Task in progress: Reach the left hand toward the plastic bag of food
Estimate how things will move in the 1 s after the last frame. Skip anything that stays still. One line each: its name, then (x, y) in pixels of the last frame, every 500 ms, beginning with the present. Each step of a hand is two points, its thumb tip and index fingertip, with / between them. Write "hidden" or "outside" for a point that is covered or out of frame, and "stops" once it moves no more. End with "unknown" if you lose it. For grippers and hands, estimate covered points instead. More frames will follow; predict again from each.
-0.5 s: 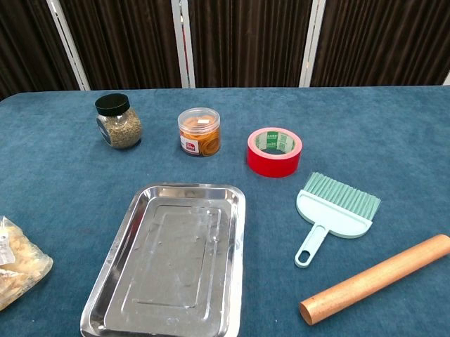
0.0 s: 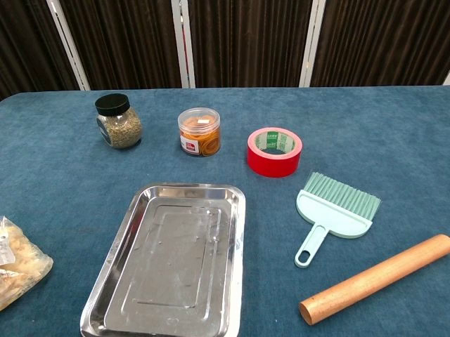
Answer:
plastic bag of food: (15, 264) (15, 264) (14, 227)
left hand: outside (1, 235)/(22, 213) (1, 240)/(4, 195)

